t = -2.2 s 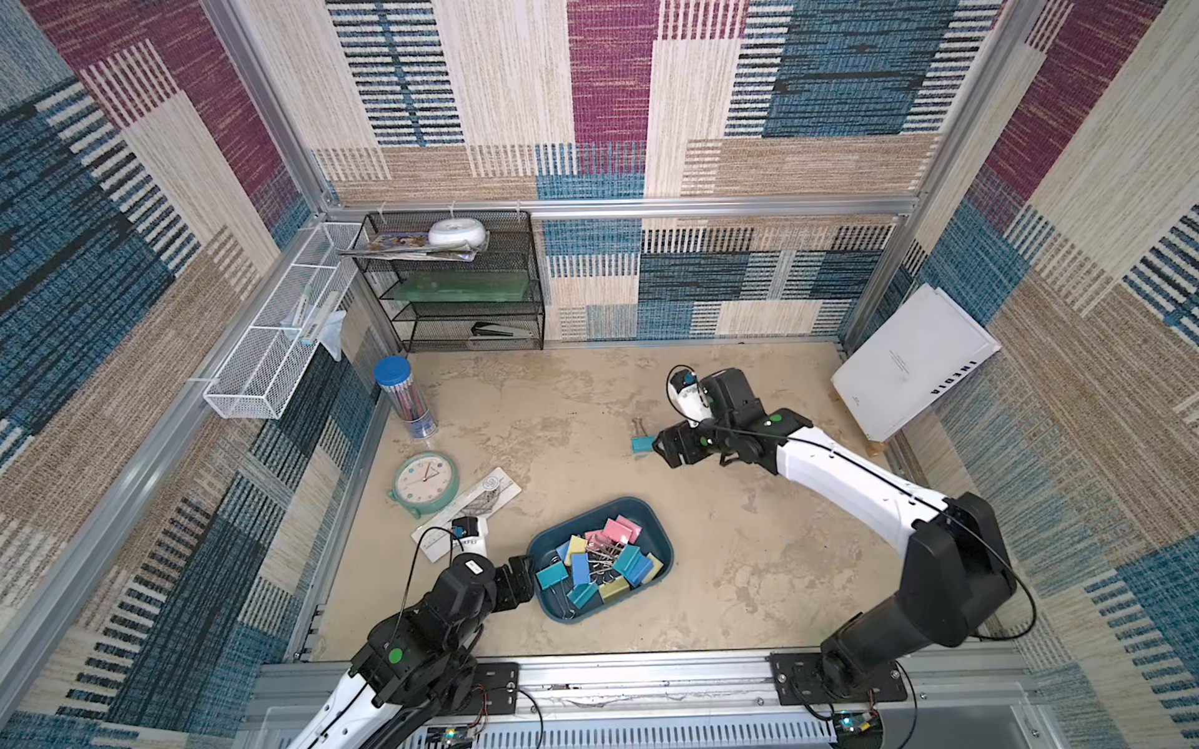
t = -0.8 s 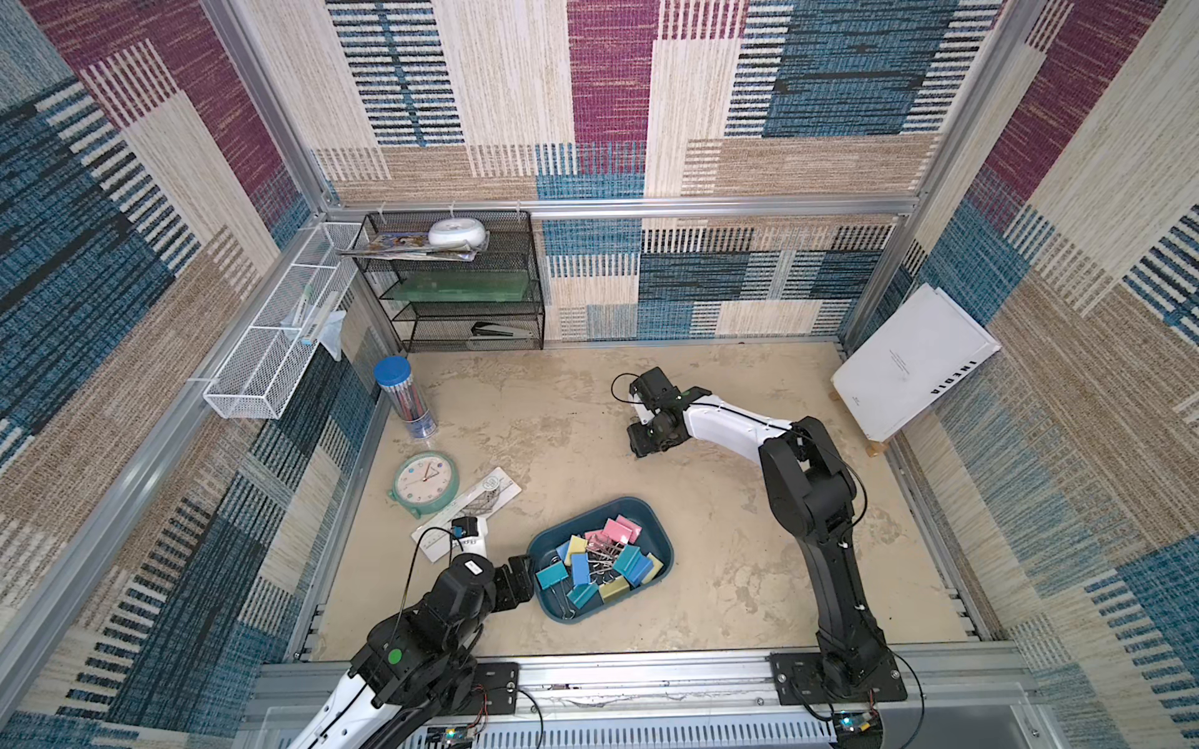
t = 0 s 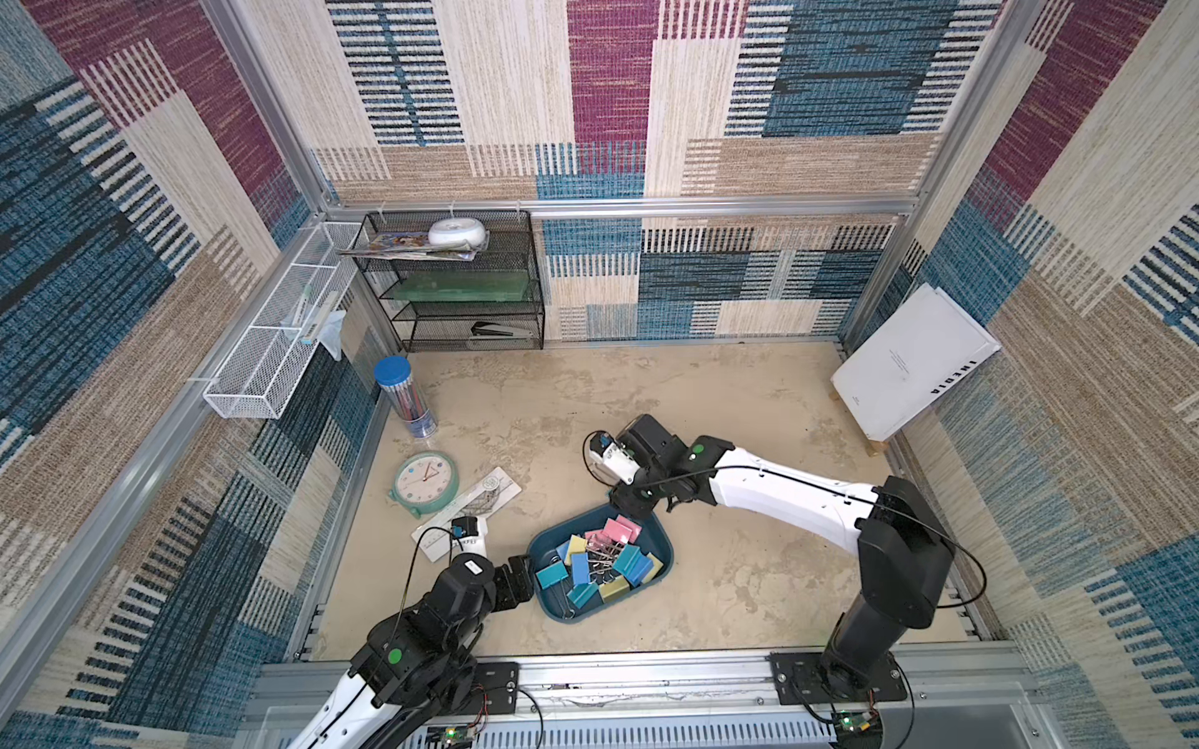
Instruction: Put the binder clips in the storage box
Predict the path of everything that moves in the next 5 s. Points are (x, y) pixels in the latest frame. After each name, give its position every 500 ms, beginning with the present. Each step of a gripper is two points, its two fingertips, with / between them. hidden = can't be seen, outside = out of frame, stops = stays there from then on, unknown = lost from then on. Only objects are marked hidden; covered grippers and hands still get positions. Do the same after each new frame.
robot's left gripper: (493, 566)/(534, 558) (493, 566)/(534, 558) (493, 566)/(534, 558) (493, 566)/(534, 558) (493, 566)/(534, 558) (493, 554)/(535, 546) (499, 514)/(544, 509) (497, 498)/(542, 493) (489, 502)/(534, 496) stops
robot's right gripper: (613, 504)/(629, 483) (585, 581)/(593, 553) (595, 611)/(600, 582) (592, 603)/(598, 573) (590, 589)/(599, 546) (656, 464)/(697, 439) (666, 480)/(689, 469) (651, 538)/(666, 527) (659, 550)/(667, 545) (657, 565)/(667, 562) (663, 592)/(675, 591)

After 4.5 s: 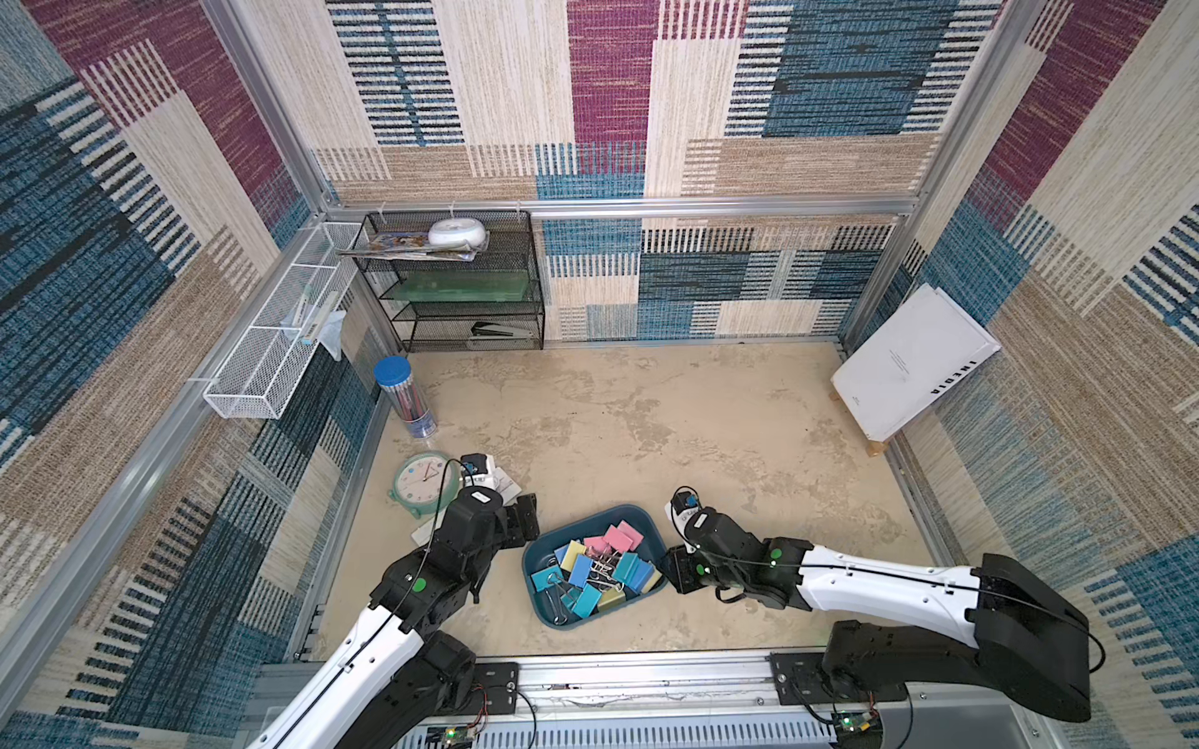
robot's left gripper: (489, 504)/(534, 498) (489, 505)/(534, 500) (490, 505)/(535, 500) (476, 487)/(528, 476) (412, 493)/(463, 469) (431, 475)/(480, 465) (446, 455)/(493, 449) stops
robot's right gripper: (657, 567)/(667, 564) (663, 593)/(675, 591) (659, 583)/(681, 580) (689, 485)/(736, 481) (760, 437)/(810, 439) (780, 446)/(830, 448) stops

